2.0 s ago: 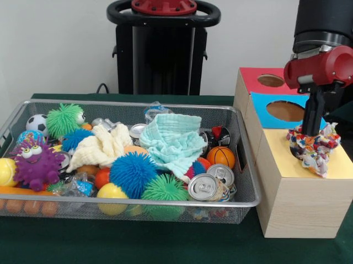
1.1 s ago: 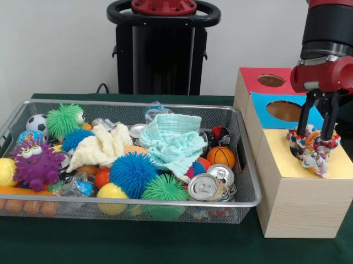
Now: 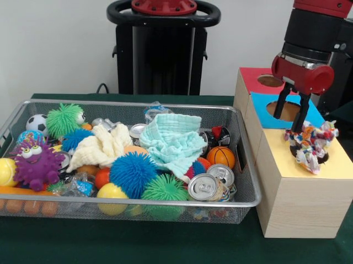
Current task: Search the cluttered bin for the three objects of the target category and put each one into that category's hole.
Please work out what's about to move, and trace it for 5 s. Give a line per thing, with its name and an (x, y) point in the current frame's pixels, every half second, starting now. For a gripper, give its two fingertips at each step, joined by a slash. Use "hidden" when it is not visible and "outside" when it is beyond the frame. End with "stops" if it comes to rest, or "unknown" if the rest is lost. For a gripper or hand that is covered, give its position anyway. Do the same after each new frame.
gripper: (289, 126)/(275, 117) (290, 123)/(274, 116) (290, 120)/(273, 115) (312, 129)/(294, 125) (317, 139)/(300, 135) (314, 146)/(297, 140) (305, 147)/(290, 140) (295, 146)/(281, 140) (285, 144)/(285, 144) (283, 143)/(283, 143) (278, 151)/(278, 151)

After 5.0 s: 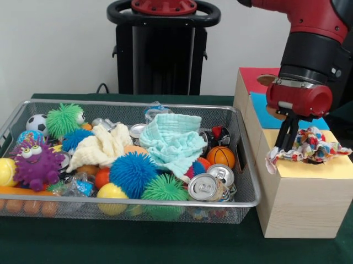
multicolored floral cloth: (311, 148) (310, 150) (308, 150) (305, 150) (306, 147) (313, 148) (320, 148) (321, 150) (325, 153) (325, 153) (330, 158)
gripper: (278, 150)/(278, 150) (276, 156)/(276, 156) (275, 157)/(275, 157) (269, 148)/(269, 148) (280, 138)/(280, 138) (292, 138)/(292, 138) (306, 139)/(306, 139) (309, 149)/(309, 149) (295, 167)/(295, 167) (294, 174)/(294, 174) (304, 179)/(290, 174)

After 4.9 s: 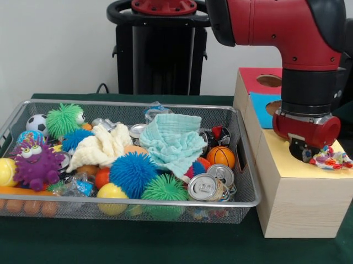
multicolored floral cloth: (330, 158) (330, 157) (327, 153) (327, 153) (323, 150) stops
gripper: (305, 179)/(291, 174) (300, 179)/(290, 175) (288, 176)/(288, 176) (289, 170)/(289, 170) (299, 130)/(299, 130) (301, 101)/(301, 101) (300, 101)/(300, 101) (309, 110)/(309, 110) (322, 118)/(322, 118) (316, 140)/(316, 140) (307, 152)/(307, 152)

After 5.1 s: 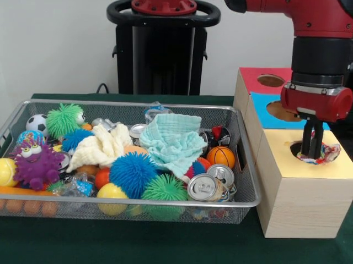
gripper: (304, 155)/(304, 155) (300, 158)/(300, 158) (295, 162)/(295, 162) (295, 175)/(295, 175) (296, 176)/(296, 176) (296, 167)/(296, 167) (303, 124)/(303, 124) (308, 108)/(308, 108) (275, 103)/(275, 103) (192, 110)/(192, 110) (168, 115)/(165, 114)

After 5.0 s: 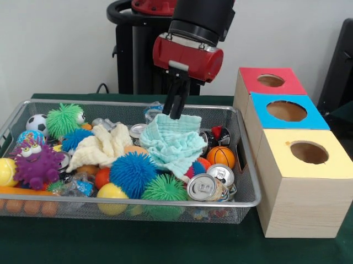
gripper: (168, 115)/(165, 114) (181, 119)/(156, 111) (189, 113)/(164, 107) (221, 118)/(193, 114) (249, 139)/(220, 139) (260, 159)/(233, 158) (262, 163)/(235, 161) (248, 161)/(222, 158) (231, 164)/(206, 161) (209, 172)/(187, 167) (200, 174)/(179, 168)

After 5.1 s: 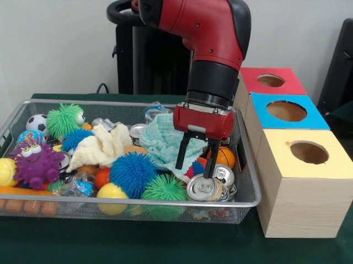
gripper: (200, 174)/(179, 168) (200, 174)/(179, 168) (198, 177)/(177, 173) (200, 174)/(180, 171) (230, 172)/(210, 170) (246, 171)/(227, 170) (255, 170)/(236, 167) (248, 168)/(229, 164) (223, 167)/(206, 162) (211, 167)/(194, 162) (204, 172)/(187, 166)

